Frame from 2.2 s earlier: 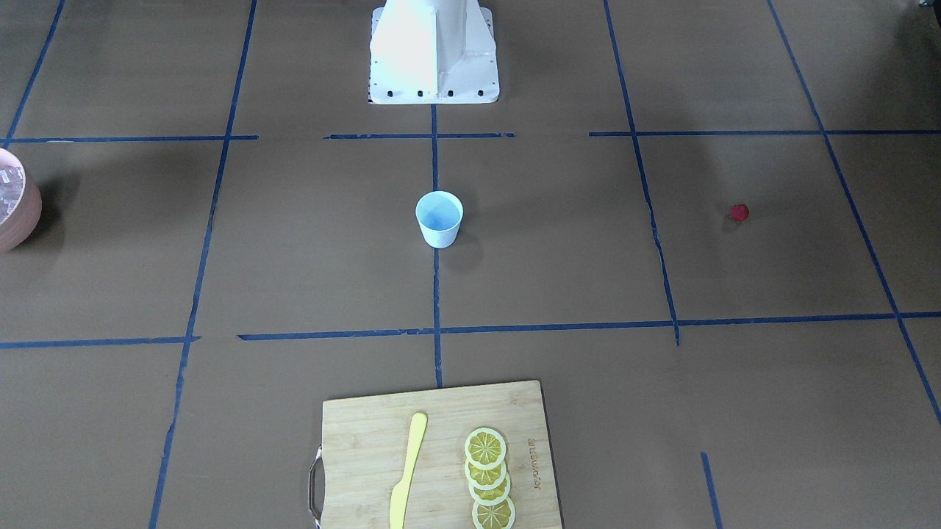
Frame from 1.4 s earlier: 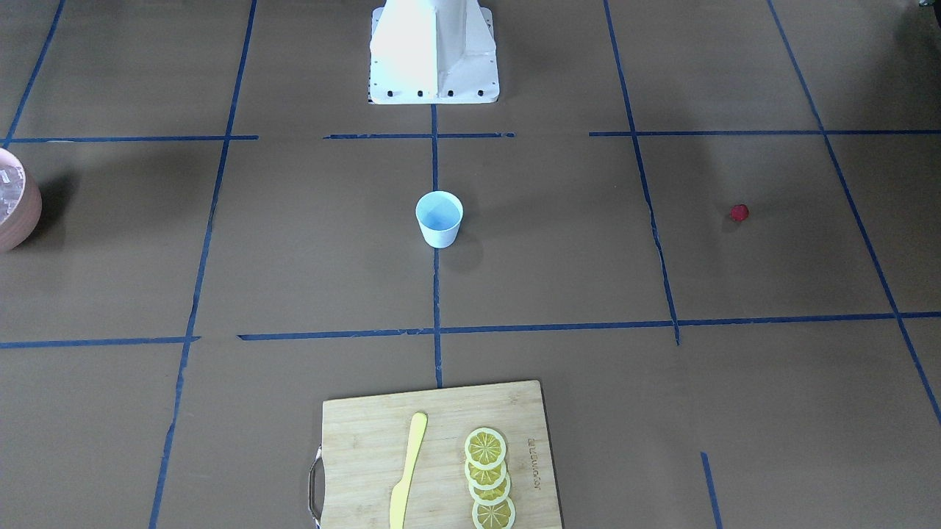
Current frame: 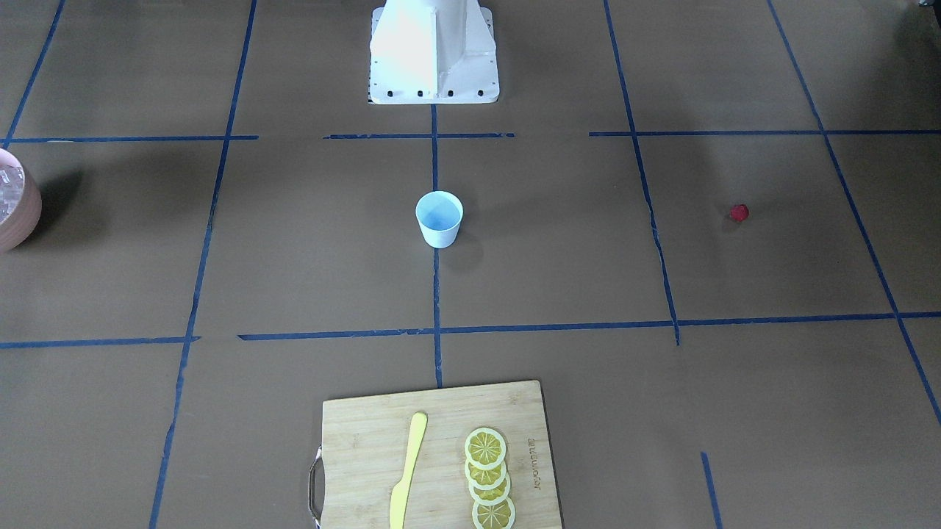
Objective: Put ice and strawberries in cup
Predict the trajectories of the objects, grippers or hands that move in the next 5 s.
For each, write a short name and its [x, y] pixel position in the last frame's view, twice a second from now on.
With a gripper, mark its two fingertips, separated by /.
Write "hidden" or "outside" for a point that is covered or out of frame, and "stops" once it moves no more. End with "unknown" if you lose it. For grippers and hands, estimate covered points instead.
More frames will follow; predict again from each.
clear ice cube: hidden hidden hidden hidden hidden hidden hidden [251, 222] [323, 209] [408, 193] [426, 206]
robot's right gripper: outside outside outside outside outside outside [75, 231]/[60, 234] [235, 224]/[221, 226] [357, 196]/[344, 196] [426, 196]/[413, 196] [443, 205]/[430, 205]

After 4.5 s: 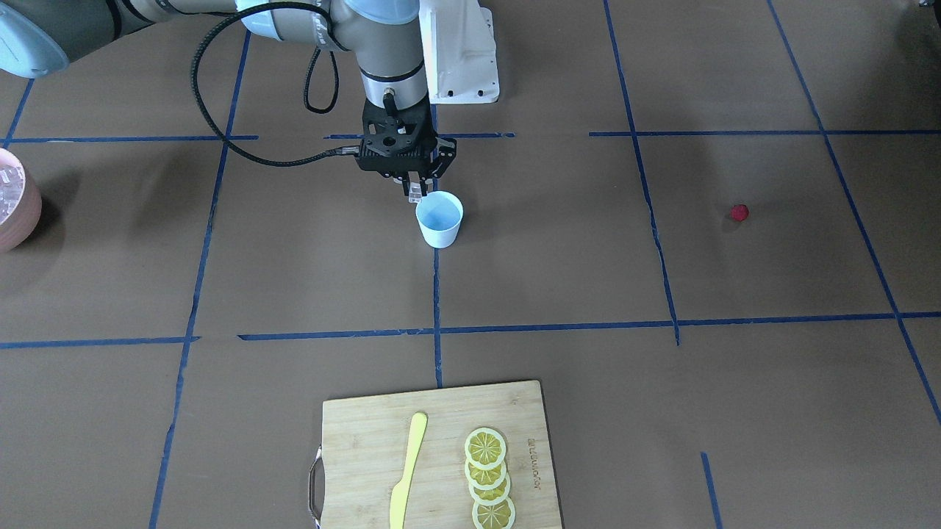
clear ice cube: [416, 191] [428, 208] [438, 223] hidden hidden hidden hidden hidden hidden hidden hidden
robot's right gripper: [429, 197]/[416, 197] [443, 205]/[431, 205] [450, 202]/[430, 201] [465, 199]/[410, 198] [367, 207]/[308, 213] [190, 196]/[124, 215] [73, 178]/[9, 207] [18, 163]/outside [1, 161]/outside outside outside

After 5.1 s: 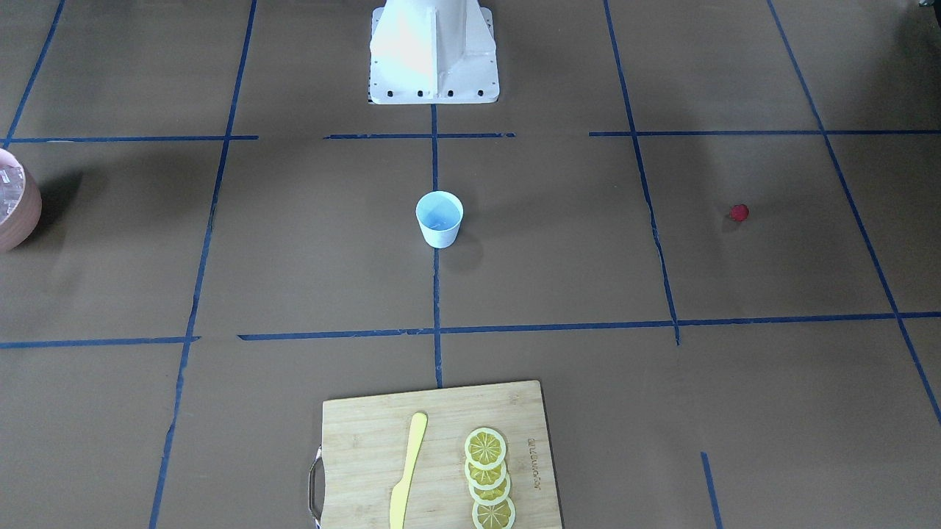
clear ice cube: hidden hidden hidden hidden hidden hidden hidden [40, 153] [122, 158] [268, 166] [414, 175]
robot's right gripper: outside outside outside outside outside outside outside [16, 149]/outside [161, 161]/[142, 163] [353, 167]/[335, 166] [445, 178]/[427, 175]

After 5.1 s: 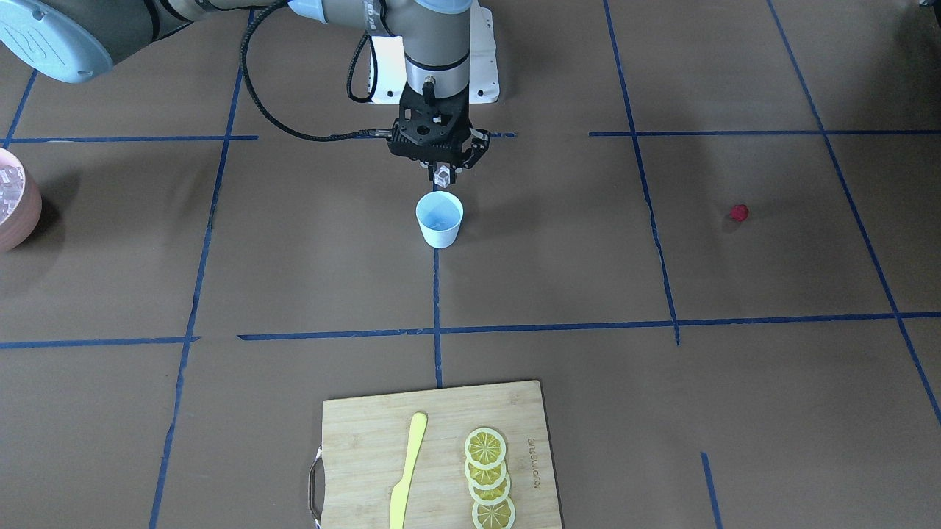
clear ice cube: [443, 176] [441, 193] [440, 210] [438, 227] stops
robot's right gripper: [452, 182]/[435, 180] [455, 201]/[438, 198] [463, 204]/[423, 197] [448, 200]/[392, 196] [289, 197]/[226, 205] [95, 186]/[24, 205] outside outside outside outside outside

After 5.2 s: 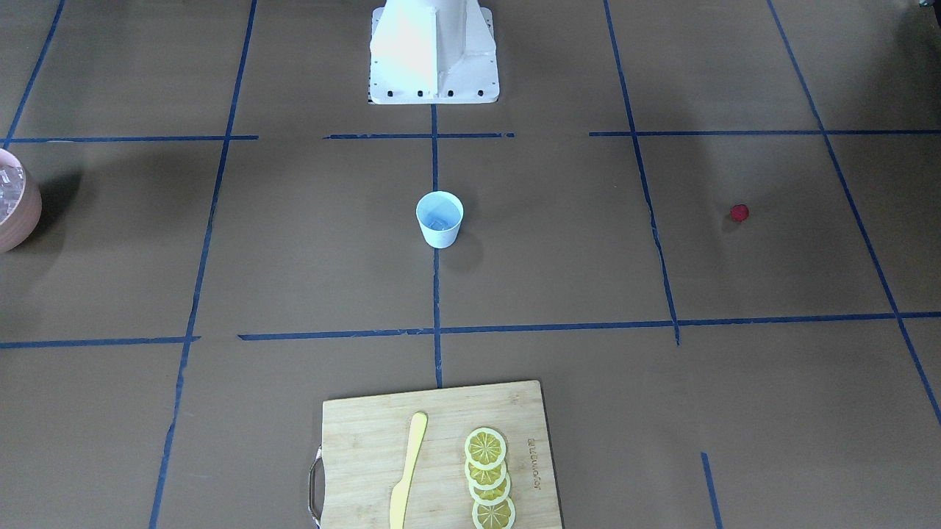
clear ice cube: hidden hidden [71, 245] [158, 239] [292, 226] [380, 212] [428, 208] [434, 217] stops
robot's right gripper: outside outside [26, 234]/[8, 237] [169, 237]/[152, 239] [330, 221]/[315, 222] [424, 208]/[410, 208] [441, 202]/[427, 201] [447, 202]/[423, 200] [465, 197]/[411, 195] [420, 223]/[361, 223] [250, 254]/[183, 266]

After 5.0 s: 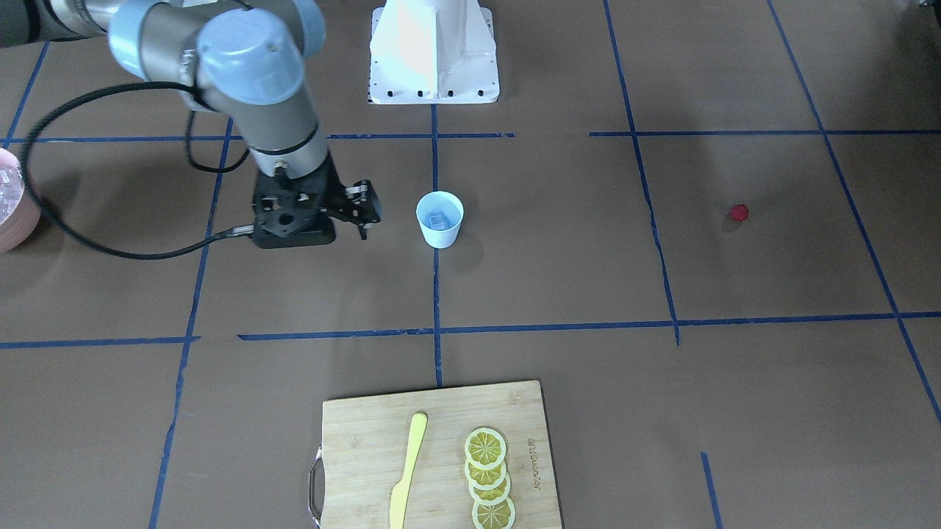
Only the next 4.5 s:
robot's left gripper: outside outside outside outside outside/[920, 177] [874, 194]/[826, 188] [792, 201]/[747, 200] [767, 206]/[723, 205] [766, 213]/[721, 213] [762, 214]/[720, 214]
robot's right gripper: [266, 252]/[199, 263] [49, 258]/outside outside outside outside stops

